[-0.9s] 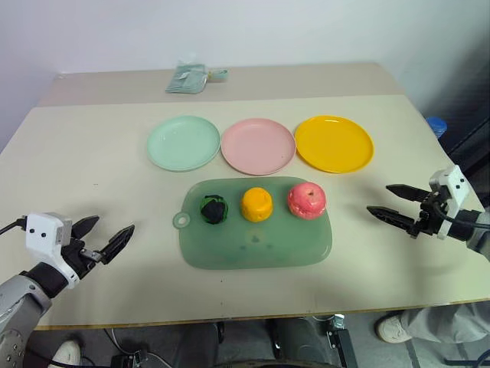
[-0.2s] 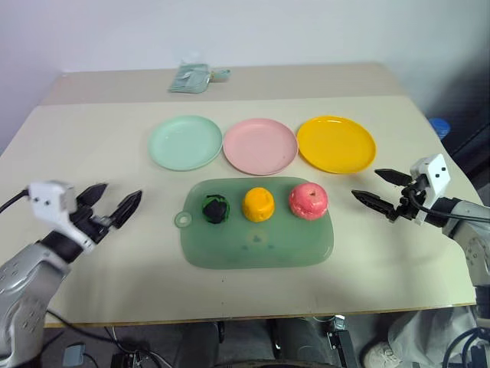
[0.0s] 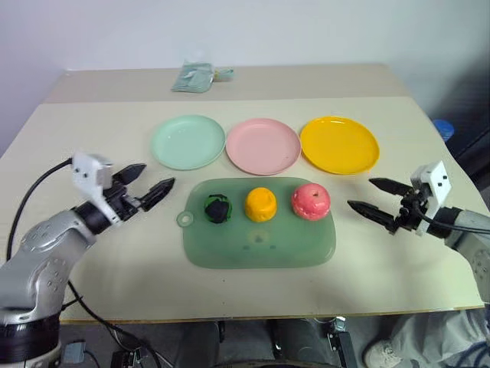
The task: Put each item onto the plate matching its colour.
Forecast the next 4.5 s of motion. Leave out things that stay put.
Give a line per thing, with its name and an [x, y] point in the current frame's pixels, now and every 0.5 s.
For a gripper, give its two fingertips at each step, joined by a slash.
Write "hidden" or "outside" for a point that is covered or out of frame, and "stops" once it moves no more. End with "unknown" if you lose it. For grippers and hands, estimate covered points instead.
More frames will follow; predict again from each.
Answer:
dark green toy mangosteen: [217, 209] [210, 198] [189, 156] [183, 151] [177, 146] [174, 145] [171, 145] [165, 146] [172, 146] [172, 146]
yellow toy fruit: [260, 204] [259, 205] [260, 204] [260, 204] [260, 204] [259, 203] [274, 184] [336, 143] stops
pink apple: [310, 202] [308, 201] [311, 202] hidden hidden [310, 201] [308, 201] [306, 199] [308, 199] [287, 177]
left gripper: [146, 165]/[175, 178] [208, 178]/[223, 202] [186, 149]/[204, 162] [182, 169]/[200, 189] [178, 190]/[196, 216] [180, 196]/[200, 224] [186, 194]/[207, 223] [201, 200]/[220, 229] [201, 202]/[220, 232] [199, 197]/[219, 226]
right gripper: [368, 179]/[347, 201] [353, 199]/[337, 226] [352, 194]/[334, 221] [314, 187]/[296, 216] [275, 180]/[258, 212] [262, 185]/[247, 211] [276, 169]/[262, 188] [334, 132]/[318, 144] [319, 180]/[304, 209] [297, 166]/[283, 189]

